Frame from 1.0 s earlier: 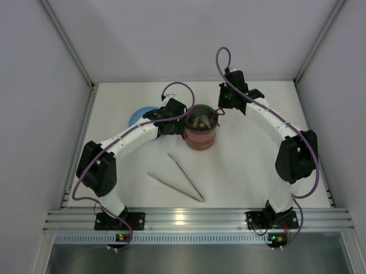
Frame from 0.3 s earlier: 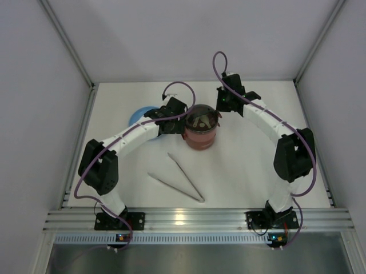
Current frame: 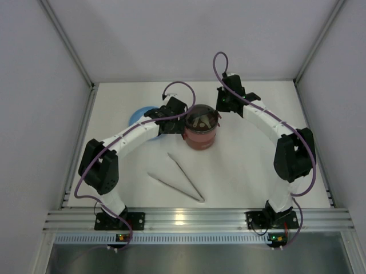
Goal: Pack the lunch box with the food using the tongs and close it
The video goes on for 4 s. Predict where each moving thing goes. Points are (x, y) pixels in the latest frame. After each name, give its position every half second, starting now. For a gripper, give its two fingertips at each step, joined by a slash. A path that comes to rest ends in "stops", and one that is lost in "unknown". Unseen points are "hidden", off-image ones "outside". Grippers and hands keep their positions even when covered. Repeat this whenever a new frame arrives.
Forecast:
robot's left gripper: (162, 129)/(178, 130) (160, 127)/(177, 128) (159, 126)/(175, 126) (160, 126)/(176, 126) (157, 123)/(174, 122) (147, 122)/(164, 120) (146, 117)/(167, 116) (141, 127)/(162, 127) (140, 130)/(161, 131)
robot's right gripper: (217, 108)/(217, 108) (217, 109)/(217, 109) (219, 119)/(219, 119) (220, 122)/(220, 122) (220, 117)/(220, 117) (227, 112)/(227, 112) (232, 105)/(247, 109) (235, 116)/(255, 120) (237, 118)/(256, 122)

